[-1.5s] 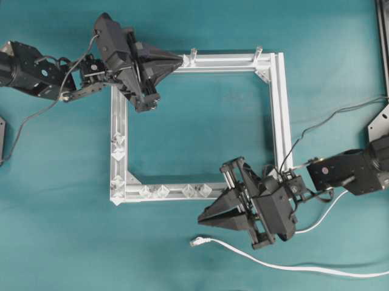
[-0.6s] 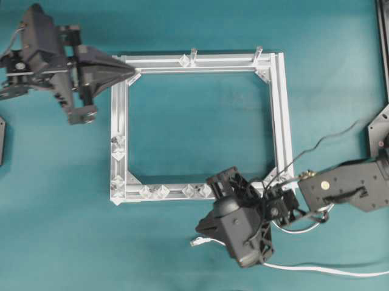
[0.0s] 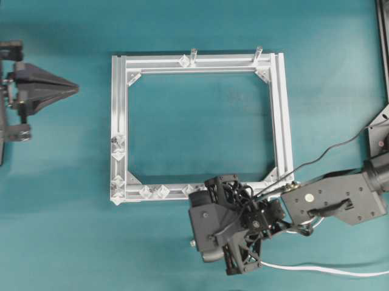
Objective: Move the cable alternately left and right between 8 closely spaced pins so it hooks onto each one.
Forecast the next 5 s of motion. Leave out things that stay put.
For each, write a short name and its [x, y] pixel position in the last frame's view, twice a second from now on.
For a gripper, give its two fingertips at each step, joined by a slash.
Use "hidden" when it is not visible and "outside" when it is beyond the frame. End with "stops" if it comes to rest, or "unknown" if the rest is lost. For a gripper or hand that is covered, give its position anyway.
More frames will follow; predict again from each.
white cable: [316, 238] [316, 238] [316, 238] [316, 238] [316, 238] [316, 237] [318, 238] [324, 239] [330, 238] [330, 235] [328, 232]
robot's left gripper: [75, 83]/[76, 87] [39, 100]/[39, 104] [40, 104]/[40, 108] [40, 105]/[41, 109] [41, 109]/[41, 113] stops
robot's right gripper: [199, 239]/[198, 236] [198, 245]/[198, 225] [192, 254]/[193, 229] [199, 257]/[200, 234] [199, 255]/[199, 232] [197, 248]/[197, 240] [208, 242]/[209, 234] [235, 219]/[240, 214] [258, 205]/[265, 202] [263, 190]/[270, 188] [265, 177]/[272, 176]

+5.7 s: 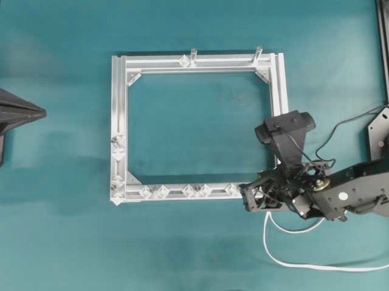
white cable: [328, 231] [326, 225] [322, 220] [317, 219] [315, 220] [315, 221] [314, 222] [314, 222] [314, 222] [313, 221] [311, 217]
robot's right gripper: [263, 178]/[271, 176] [267, 159]/[274, 158] [258, 139]/[265, 139] [236, 140]/[243, 140] [217, 143]/[224, 143] [219, 159]/[226, 159] [219, 179]/[226, 178] [218, 185]/[225, 185] [218, 185]/[226, 184] [220, 189]/[227, 188] [228, 244]/[236, 244]

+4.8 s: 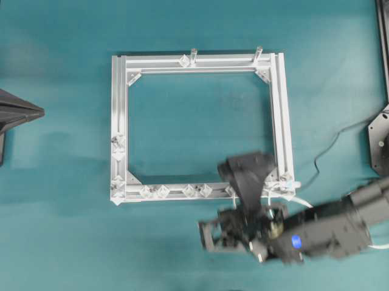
white cable: [312, 218] [309, 216] [306, 214] [304, 213] [302, 212] [301, 212] [301, 212] [301, 212] [301, 212] [300, 209] [295, 203]
robot's right gripper: [223, 215]/[231, 215] [225, 256]/[233, 256] [195, 247]/[203, 247] [167, 232]/[175, 233] [168, 215]/[176, 215] [173, 182]/[180, 182] [173, 184]/[181, 184] [173, 184]/[181, 184] [173, 184]/[181, 184] [171, 172]/[179, 172] [168, 137]/[176, 137]

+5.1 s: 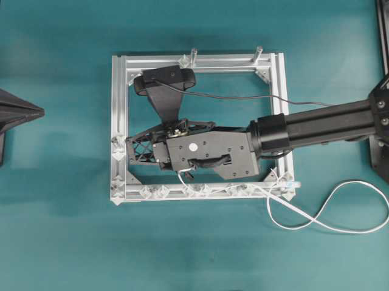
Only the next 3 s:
white cable: [295, 202] [289, 200] [284, 199] [288, 203] [288, 204] stops
robot's right gripper: [166, 136]/[174, 136] [141, 133]/[149, 133] [132, 134]/[140, 134] [134, 171]/[142, 171] [127, 187]/[135, 187] stops

